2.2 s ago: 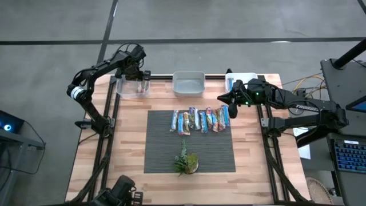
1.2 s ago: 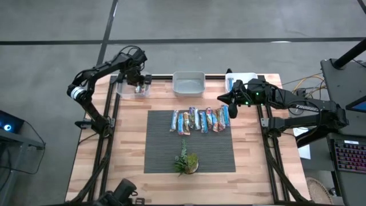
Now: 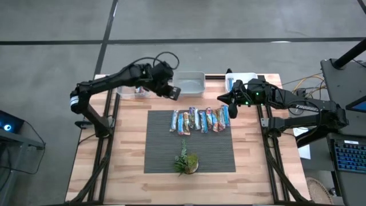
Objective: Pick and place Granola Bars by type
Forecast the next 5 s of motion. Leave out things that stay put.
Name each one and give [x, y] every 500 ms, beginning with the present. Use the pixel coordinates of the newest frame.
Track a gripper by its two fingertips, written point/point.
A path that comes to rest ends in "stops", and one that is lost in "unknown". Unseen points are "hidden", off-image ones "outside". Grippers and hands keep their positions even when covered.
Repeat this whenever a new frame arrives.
robot's left gripper: [172, 95]/[172, 95] [174, 105]/[174, 105] [175, 105]/[175, 105] [175, 105]/[175, 105] [174, 106]/[174, 106] [173, 108]/[173, 108] [177, 114]/[177, 114] [177, 114]/[177, 114] [177, 114]/[177, 114] [176, 112]/[176, 112] [173, 111]/[177, 112]

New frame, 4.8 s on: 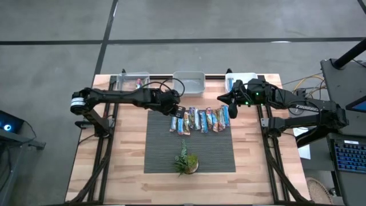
light blue and clear granola bar: [174, 121] [174, 121] [174, 121] [174, 121] [174, 121] [173, 121] [173, 121] [172, 121] [172, 120] hidden [191, 84]
robot's left gripper: [175, 111]/[177, 112] [168, 113]/[174, 115] [170, 120]/[177, 121] [169, 123]/[176, 124] [169, 124]/[176, 125] [170, 124]/[176, 126] [170, 125]/[175, 127] [171, 126]/[174, 127] [171, 124]/[173, 125] [186, 110]/[188, 112] [186, 90]/[188, 92]
robot's right gripper: [217, 98]/[217, 98] [217, 99]/[217, 99] [217, 99]/[217, 99] [218, 100]/[218, 100] [218, 100]/[218, 100] [218, 100]/[218, 100] [218, 100]/[218, 100] [218, 100]/[218, 100] [218, 100]/[218, 100] [217, 98]/[217, 98] [221, 86]/[221, 86]

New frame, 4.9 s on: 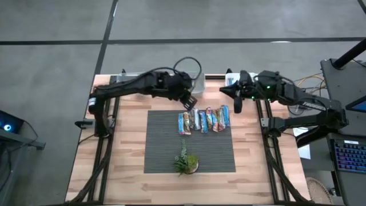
light blue and clear granola bar: [190, 88] [192, 69] [192, 71] [188, 68] [185, 64] [192, 66] [195, 66] [196, 68] [197, 71] stops
robot's left gripper: [187, 93]/[189, 95] [189, 77]/[190, 80] [188, 78]/[190, 81] [185, 75]/[187, 78] [184, 73]/[185, 77] [194, 75]/[195, 79] [197, 76]/[197, 79] [197, 77]/[197, 81] [200, 81]/[200, 85] stops
robot's right gripper: [219, 89]/[219, 89] [222, 76]/[223, 74] [210, 79]/[212, 70] [210, 77]/[213, 64] [214, 71]/[214, 57] [213, 71]/[213, 58] [211, 72]/[210, 59] [202, 75]/[200, 62] [203, 79]/[199, 65] [198, 80]/[194, 67] [197, 79]/[194, 69]

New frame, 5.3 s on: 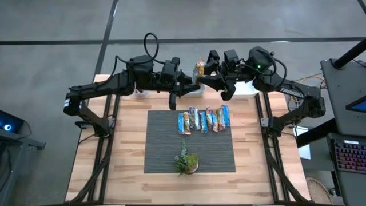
light blue and clear granola bar: [198, 73] [199, 73] [199, 74] [199, 75] [199, 74] [198, 73] [213, 72] [228, 71] [236, 72] [241, 76] [241, 83]
robot's left gripper: [200, 83]/[200, 86] [200, 83]/[200, 86] [200, 82]/[200, 87] [197, 77]/[198, 88] [177, 77]/[180, 86] [177, 83]/[180, 91] [174, 87]/[177, 94] [167, 89]/[167, 89] [160, 86]/[160, 86] [158, 93]/[158, 93] [158, 90]/[158, 90]
robot's right gripper: [197, 78]/[194, 72] [196, 76]/[195, 74] [196, 76]/[195, 74] [196, 76]/[195, 74] [194, 77]/[193, 76] [195, 73]/[195, 72] [208, 68]/[209, 67] [225, 65]/[226, 65] [235, 65]/[236, 65] [238, 72]/[239, 72] [241, 80]/[242, 80]

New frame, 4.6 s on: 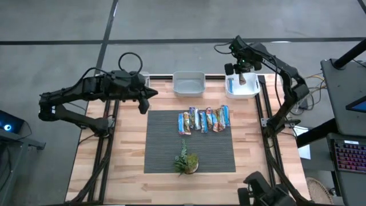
light blue and clear granola bar: [241, 77] [241, 84] [239, 86] [238, 86] [237, 86] [236, 86] hidden hidden hidden hidden hidden
robot's left gripper: [157, 92]/[157, 92] [158, 90]/[158, 90] [158, 90]/[158, 90] [158, 90]/[158, 90] [158, 90]/[158, 90] [158, 90]/[158, 90] [159, 89]/[159, 89] [164, 90]/[164, 90] [169, 94]/[169, 94] [172, 97]/[172, 97] [186, 98]/[187, 100]
robot's right gripper: [239, 74]/[240, 73] [239, 81]/[240, 81] [238, 83]/[239, 83] [236, 82]/[237, 82] [234, 82]/[239, 82] [229, 81]/[233, 80] [220, 84]/[220, 84] [214, 98]/[214, 98] [213, 107]/[213, 107] stops

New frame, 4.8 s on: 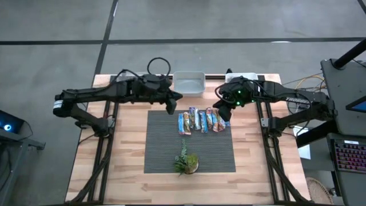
robot's left gripper: [182, 96]/[182, 96] [183, 95]/[187, 100] [182, 92]/[187, 96] [180, 100]/[186, 103] [177, 107]/[184, 110] [177, 112]/[184, 115] [176, 116]/[183, 119] [175, 123]/[182, 125] [177, 121]/[184, 123] [175, 123]/[182, 125] [176, 124]/[183, 126]
robot's right gripper: [213, 106]/[213, 106] [218, 106]/[218, 106] [221, 103]/[221, 103] stops

